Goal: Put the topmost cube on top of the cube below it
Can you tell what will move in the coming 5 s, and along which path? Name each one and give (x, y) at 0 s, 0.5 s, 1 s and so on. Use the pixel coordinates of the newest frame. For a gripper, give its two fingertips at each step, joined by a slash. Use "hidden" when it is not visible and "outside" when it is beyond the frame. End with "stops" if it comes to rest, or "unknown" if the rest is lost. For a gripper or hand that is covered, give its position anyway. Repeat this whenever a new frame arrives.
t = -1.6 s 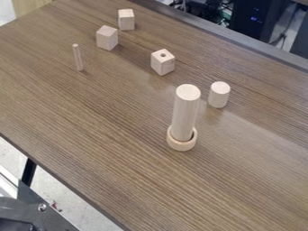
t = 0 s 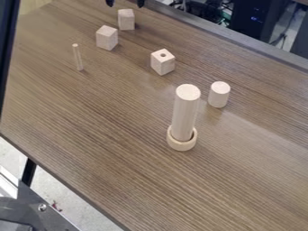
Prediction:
plain wooden cube: (127, 20) (127, 20) (127, 20) (127, 20) hidden hidden hidden hidden hidden (108, 18) (108, 18)
robot gripper: (111, 6)/(141, 7) (113, 11)/(142, 11) (112, 12)/(141, 13) (115, 20)/(139, 20) outside outside outside outside outside (94, 18)/(111, 22) (94, 18)/(111, 22)

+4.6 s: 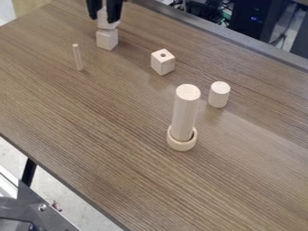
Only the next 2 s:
robot gripper: (94, 18)/(111, 22) (94, 18)/(110, 22) (93, 17)/(110, 22) (90, 14)/(113, 20) (91, 10)/(117, 15)

